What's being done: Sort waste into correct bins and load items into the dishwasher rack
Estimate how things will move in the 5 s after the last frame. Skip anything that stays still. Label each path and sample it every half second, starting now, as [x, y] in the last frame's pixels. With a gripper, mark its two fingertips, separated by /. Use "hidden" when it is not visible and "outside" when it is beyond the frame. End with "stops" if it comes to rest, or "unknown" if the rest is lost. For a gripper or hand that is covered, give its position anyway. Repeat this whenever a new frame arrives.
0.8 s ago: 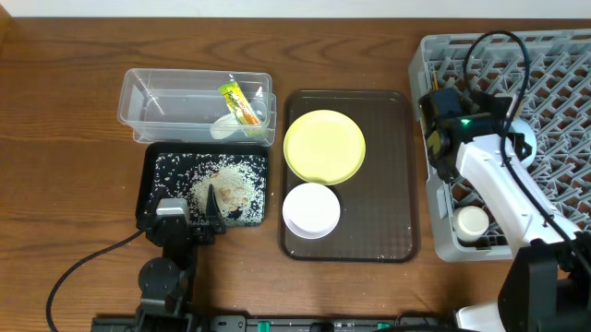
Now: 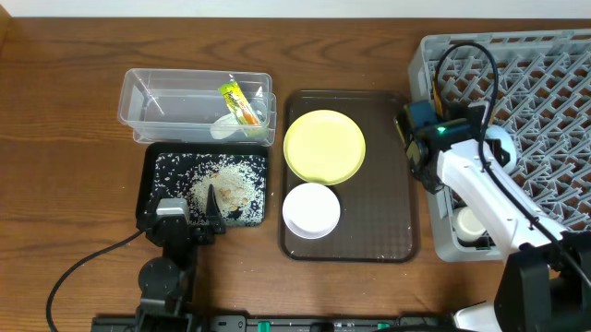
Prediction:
pale pink bowl: [311, 210] [311, 210] [311, 210] [312, 211] [328, 201] [393, 139] [422, 129] [451, 119] [471, 115] [459, 128] [457, 129]
light blue bowl: [496, 151] [477, 167] [465, 179] [465, 179] [465, 179] hidden hidden hidden hidden hidden [464, 184]
robot's right gripper: [505, 158]/[507, 158] [463, 168]/[479, 167] [373, 165]/[400, 165] [334, 206]/[352, 203] [343, 213]/[343, 213] [431, 139]/[431, 139] [532, 103]/[532, 103] [507, 104]/[507, 104] [468, 123]/[479, 122] [422, 143]/[447, 142] [352, 162]/[379, 163]

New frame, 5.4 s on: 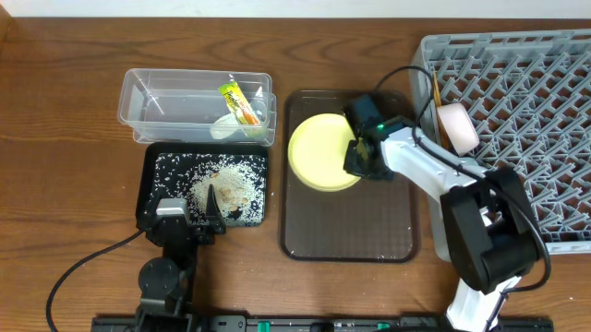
yellow plate: [328, 152] [411, 113] [493, 92] [545, 100] [516, 112] [513, 125] stops
robot's right gripper: [363, 170]/[364, 171] [407, 127]/[407, 127] [570, 118]/[570, 118] [567, 116]/[567, 116] [513, 104]/[562, 107] [424, 144]/[489, 126] [409, 192]/[465, 163] [408, 193]/[462, 172] [404, 200]/[453, 184] [399, 202]/[447, 186] [399, 202]/[447, 186]

